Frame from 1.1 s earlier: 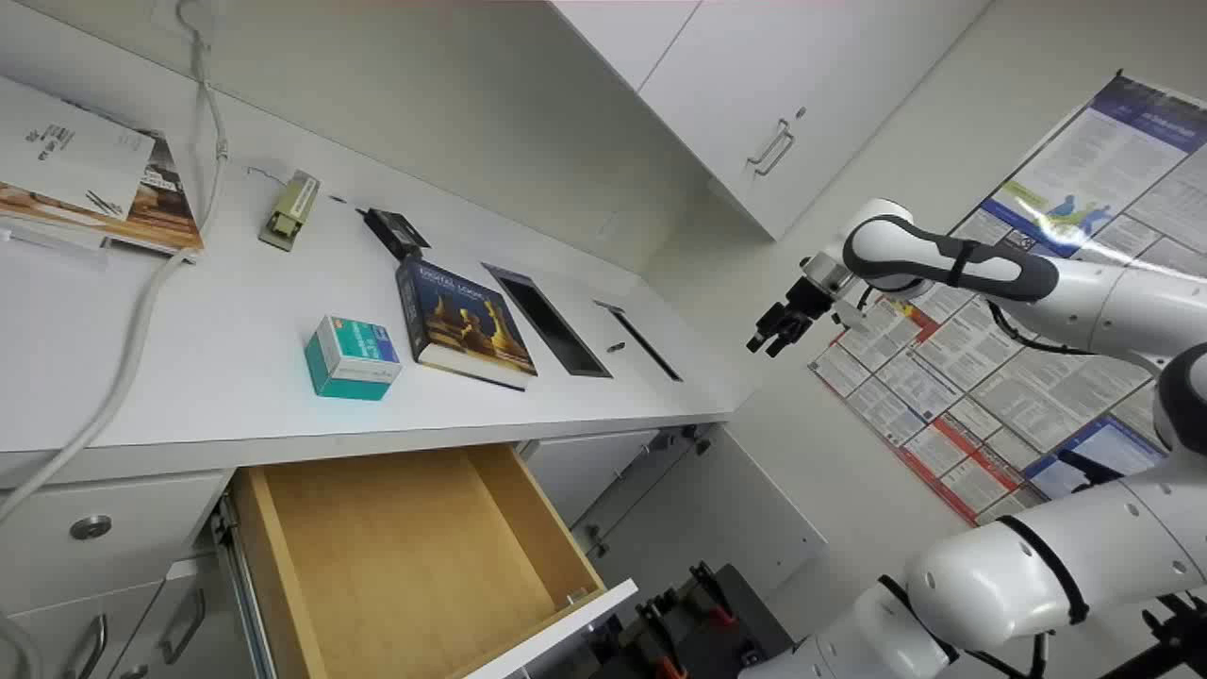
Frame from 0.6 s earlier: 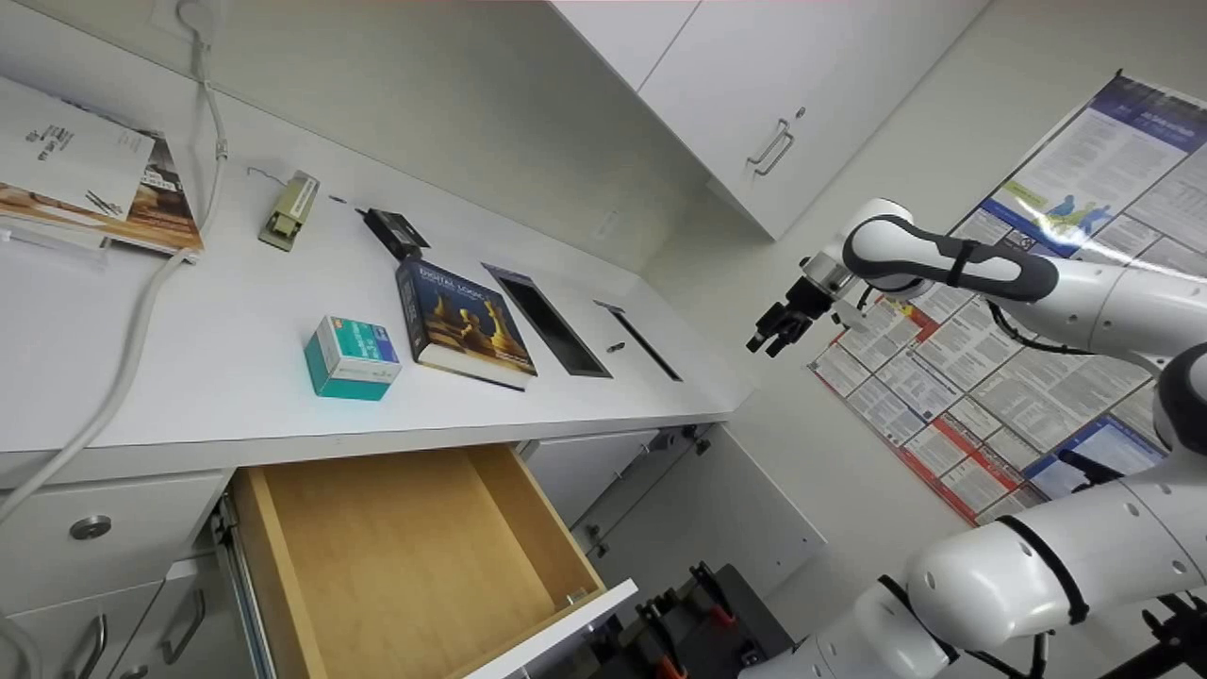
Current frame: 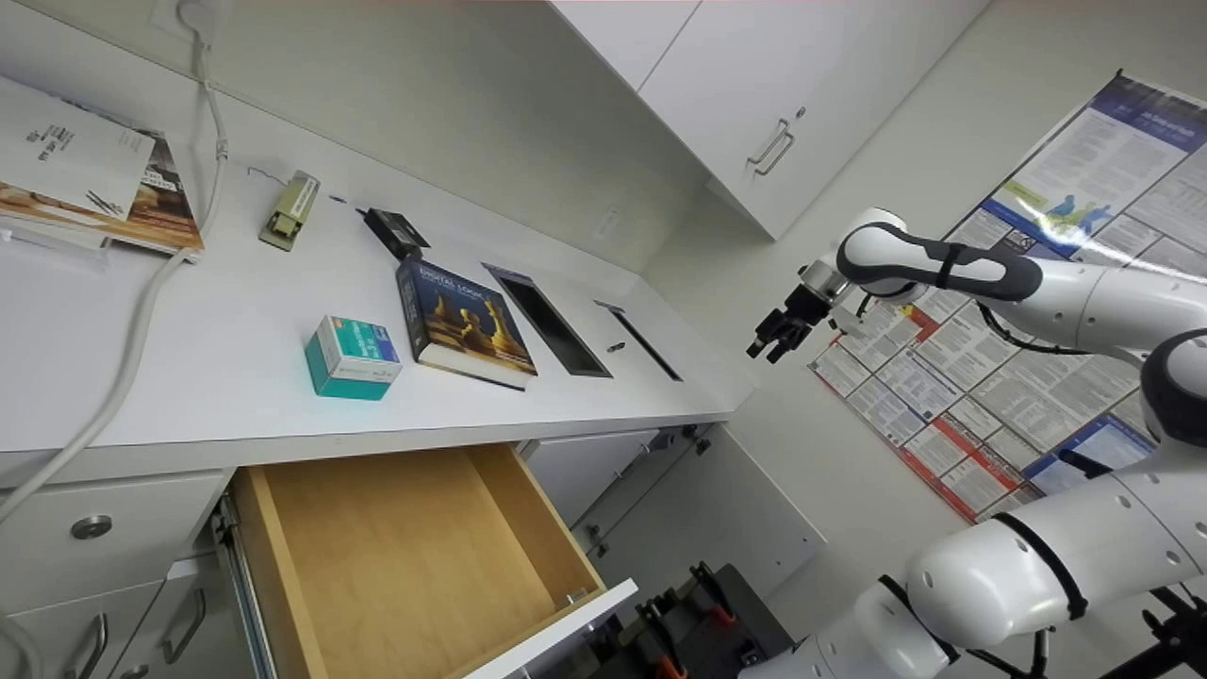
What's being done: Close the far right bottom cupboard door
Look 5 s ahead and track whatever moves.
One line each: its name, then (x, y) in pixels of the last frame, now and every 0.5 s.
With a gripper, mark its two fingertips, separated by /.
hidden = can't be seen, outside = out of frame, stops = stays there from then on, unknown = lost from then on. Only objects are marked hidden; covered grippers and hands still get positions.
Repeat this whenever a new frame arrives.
gripper: (767, 360)/(750, 355) (773, 390)/(754, 389) (782, 417)/(760, 421) (782, 422)/(761, 427) (785, 452)/(767, 461) (785, 458)/(767, 469) (775, 468)/(757, 477) (780, 476)/(761, 483) (776, 480)/(755, 487) (766, 490)/(753, 493) (752, 491)/(747, 491)

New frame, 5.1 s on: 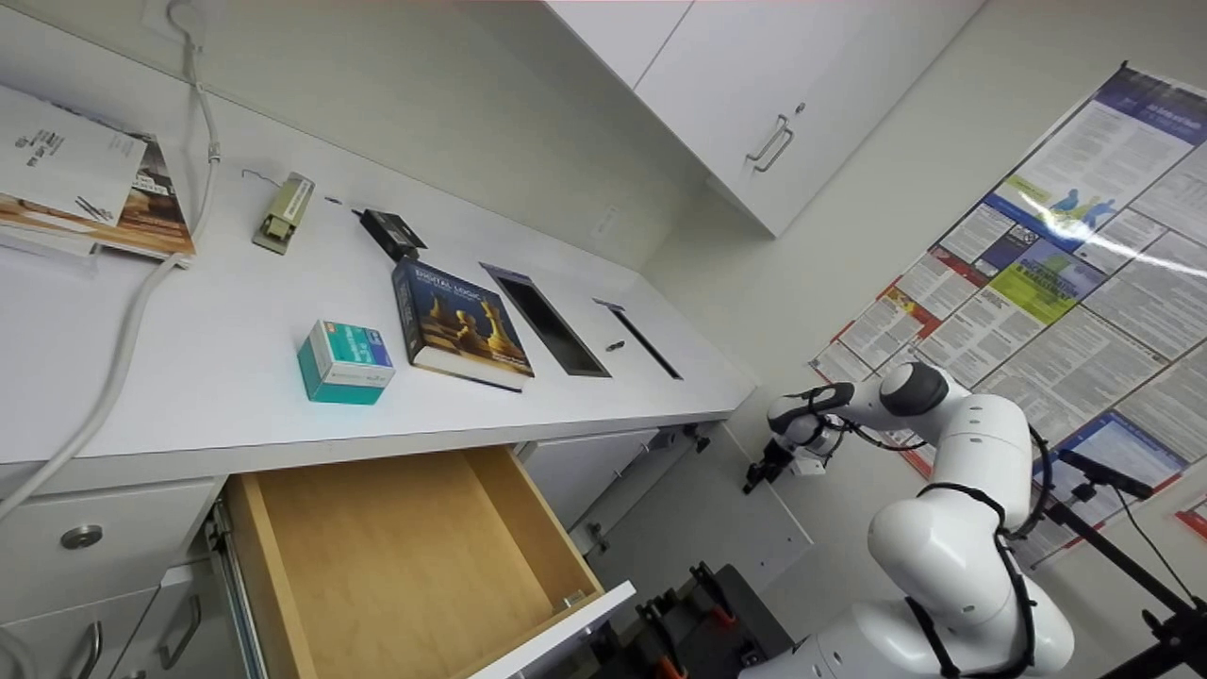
grey cupboard door: (690, 547) (683, 547) (677, 545) (679, 545) (681, 545) (682, 545) (676, 544) (662, 537) (648, 524) (640, 510) (631, 496)
gripper: (751, 490)/(746, 491) (746, 488)/(739, 488) (767, 463)/(751, 462) (828, 467)/(816, 473) (824, 483)/(823, 499) (781, 493)/(785, 513) (750, 497)/(751, 503) (735, 484)/(735, 484) (730, 481)/(730, 481) (704, 464)/(704, 464) (688, 441)/(688, 441)

